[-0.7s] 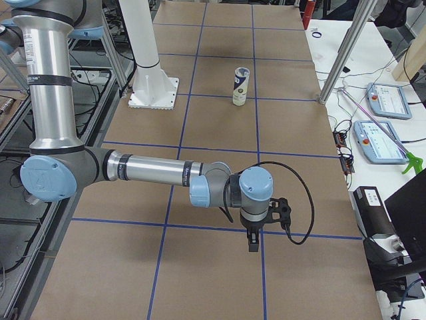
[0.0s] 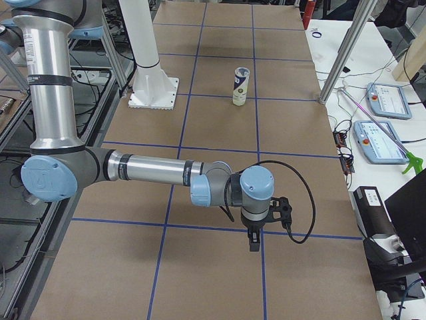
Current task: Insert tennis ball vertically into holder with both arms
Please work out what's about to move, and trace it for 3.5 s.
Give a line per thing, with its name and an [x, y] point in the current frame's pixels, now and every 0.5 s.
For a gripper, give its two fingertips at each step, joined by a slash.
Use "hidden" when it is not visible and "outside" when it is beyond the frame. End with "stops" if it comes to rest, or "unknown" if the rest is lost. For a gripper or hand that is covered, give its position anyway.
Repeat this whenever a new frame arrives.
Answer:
robot's left gripper: outside/[242, 4] outside/[231, 4] stops
robot's right gripper: [251, 221]/[253, 246] [250, 221]/[252, 246] [246, 224]/[247, 249] [245, 225]/[246, 251] [242, 227]/[243, 252] [239, 229]/[239, 255] stops

